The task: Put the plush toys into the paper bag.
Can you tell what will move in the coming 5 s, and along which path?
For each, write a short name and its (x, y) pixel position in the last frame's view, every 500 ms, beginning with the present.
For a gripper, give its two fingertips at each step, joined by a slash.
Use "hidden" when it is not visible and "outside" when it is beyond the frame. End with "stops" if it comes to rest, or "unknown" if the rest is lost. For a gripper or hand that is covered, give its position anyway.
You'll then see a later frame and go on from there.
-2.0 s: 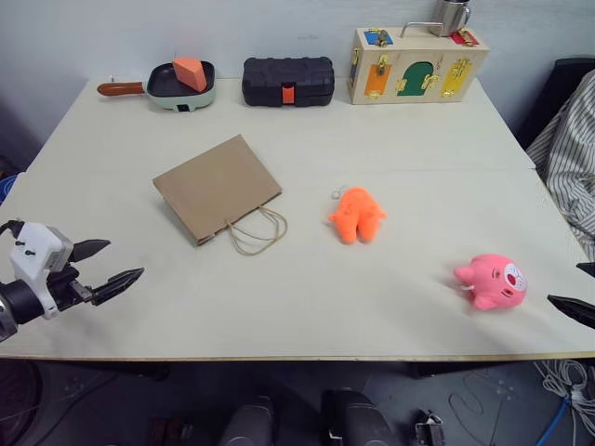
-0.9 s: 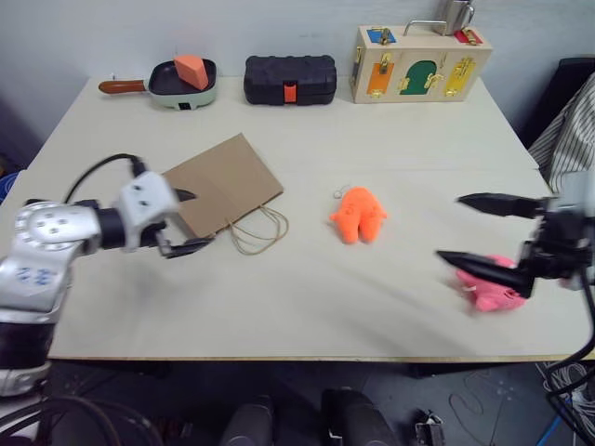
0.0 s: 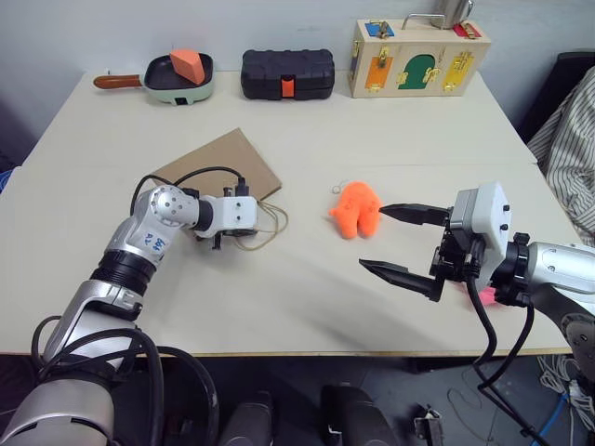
brown paper bag: (217, 183) (229, 196) (249, 227) (255, 232) (257, 239) (252, 238) (247, 249) (242, 259) (252, 234) (259, 219) (256, 221)
orange plush toy: (356, 208) (356, 208) (350, 207) (347, 207) stops
pink plush toy: (491, 276) (491, 276) (486, 273) (482, 270) (477, 267) (475, 266) (473, 266) (471, 265) (475, 267) stops
left gripper: (253, 228)/(258, 231) (278, 195)/(280, 199) (299, 208)/(301, 213) (304, 197)/(306, 202) (310, 178)/(311, 183) (306, 170)/(306, 175) (308, 175)/(309, 179) (311, 179)/(312, 184) (310, 168)/(310, 173) (313, 128)/(313, 134) (307, 141)/(307, 147)
right gripper: (378, 210)/(359, 260) (375, 212)/(355, 262) (319, 226)/(315, 236) (281, 235)/(280, 240) (277, 245)/(276, 251) (272, 247)/(271, 254) (257, 252)/(256, 259) (242, 256)/(242, 264) (234, 232)/(234, 246) (252, 217)/(248, 247) (266, 224)/(263, 246)

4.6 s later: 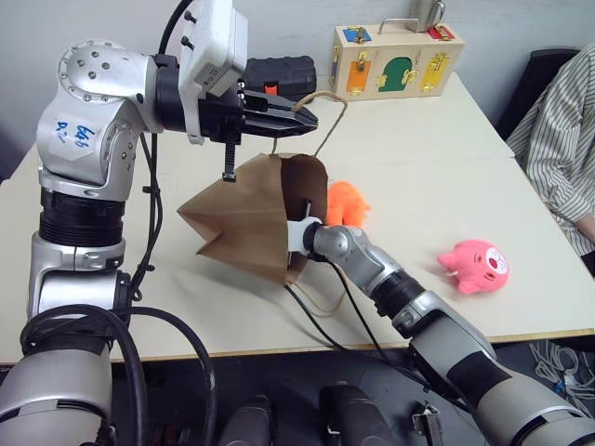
brown paper bag: (259, 216) (255, 223) (251, 229) (254, 209) (250, 209) (250, 209) (249, 208) (247, 211) (243, 216) (238, 222) (234, 223)
orange plush toy: (344, 206) (344, 206) (344, 206) (341, 206) (335, 204) (368, 170) (318, 205) (269, 225) (267, 224) (264, 223) (262, 222)
left gripper: (318, 120)/(317, 126) (304, 147)/(304, 152) (290, 174)/(291, 178) (287, 175)/(287, 180) (284, 177)/(285, 183) (284, 182)/(285, 187) (288, 183)/(289, 188) (293, 183)/(293, 189) (291, 186)/(292, 191) stops
right gripper: (253, 216)/(248, 248) (269, 227)/(266, 245) (285, 238)/(284, 242) (322, 220)/(318, 227) (331, 201)/(320, 216) (363, 174)/(359, 181) (313, 206)/(311, 212) (281, 225)/(277, 231) (358, 232)/(352, 237) (436, 240)/(427, 243) (475, 252)/(464, 255)

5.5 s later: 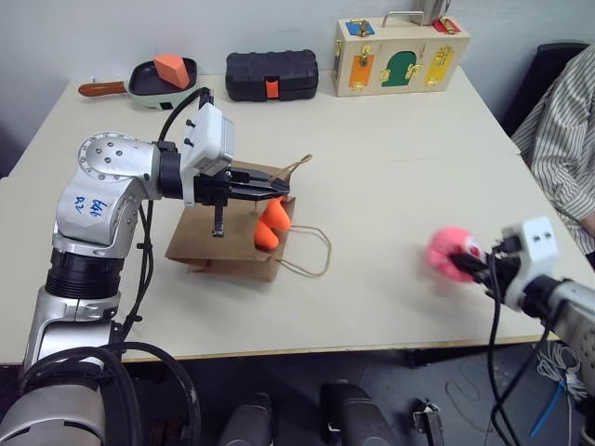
brown paper bag: (232, 222) (232, 221) (212, 213) (206, 215) (215, 219) (224, 224) (223, 225) (222, 227) (213, 238) (219, 237) (225, 236)
orange plush toy: (260, 220) (258, 218) (236, 209) (232, 210) (239, 216) (246, 222) (243, 221) (238, 217) (232, 227) (237, 228) (242, 228)
pink plush toy: (456, 254) (288, 224) (247, 225) (242, 223) (261, 233) (279, 244) (270, 243) (250, 230) (234, 241) (241, 240) (248, 239)
left gripper: (289, 187)/(289, 192) (293, 179)/(293, 184) (270, 177)/(270, 183) (269, 177)/(269, 183) (273, 175)/(273, 181) (279, 174)/(279, 180) (281, 176)/(281, 182) (282, 178)/(282, 183) stops
right gripper: (454, 253)/(449, 257) (291, 218)/(287, 224) (244, 217)/(240, 223) (250, 200)/(232, 235) (278, 207)/(259, 242) (302, 219)/(284, 251) (282, 231)/(267, 251) (253, 220)/(250, 228) (241, 236)/(238, 244) (268, 243)/(265, 249) (295, 250)/(292, 253)

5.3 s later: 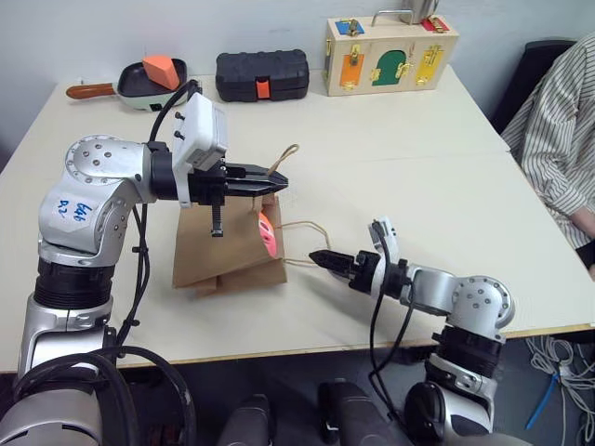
brown paper bag: (229, 236) (230, 236) (230, 235) (236, 232) (266, 215) (285, 202) (292, 195) (291, 195) (305, 196) (311, 196) (313, 190)
orange plush toy: (245, 229) (245, 228) (245, 228) (251, 223) (278, 198) (297, 191) (304, 192) (304, 192) (318, 192) (323, 193) (323, 187)
pink plush toy: (252, 238) (253, 236) (253, 236) (259, 231) (283, 212) (287, 203) (281, 201) (280, 201) (293, 201) (299, 201) (301, 195)
left gripper: (287, 179)/(287, 185) (286, 179)/(286, 185) (284, 179)/(284, 185) (284, 176)/(284, 182) (286, 161)/(286, 166) (285, 147)/(286, 152) (275, 147)/(276, 152) (246, 147)/(266, 179) (235, 198)/(271, 232) (280, 203)/(315, 234) (290, 205)/(316, 227)
right gripper: (311, 254)/(309, 256) (312, 247)/(307, 244) (316, 239)/(312, 237) (322, 223)/(318, 221) (346, 179)/(344, 181) (356, 168)/(354, 171) (348, 177)/(345, 181) (350, 165)/(329, 197) (376, 198)/(366, 251) (366, 210)/(356, 262) (359, 216)/(349, 269)

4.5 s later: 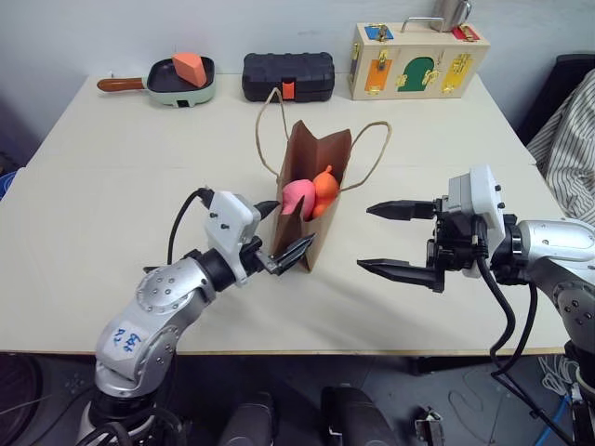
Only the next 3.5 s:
brown paper bag: (311, 196) (313, 190) (319, 199) (330, 231) (341, 263) (340, 251) (335, 241) (317, 238)
pink plush toy: (299, 201) (301, 195) (302, 190) hidden hidden hidden (329, 240) (312, 236)
left gripper: (280, 203)/(315, 234) (290, 205)/(316, 227) (296, 213)/(314, 226) (294, 230)/(305, 240) (293, 248)/(297, 254) (286, 242)/(288, 245) (285, 232)/(287, 235) (233, 213)/(236, 237)
right gripper: (366, 210)/(356, 262) (359, 216)/(349, 269) (371, 223)/(360, 278) (406, 237)/(395, 296) (441, 252)/(430, 315) (452, 241)/(443, 306) (437, 235)/(430, 297) (438, 221)/(430, 275)

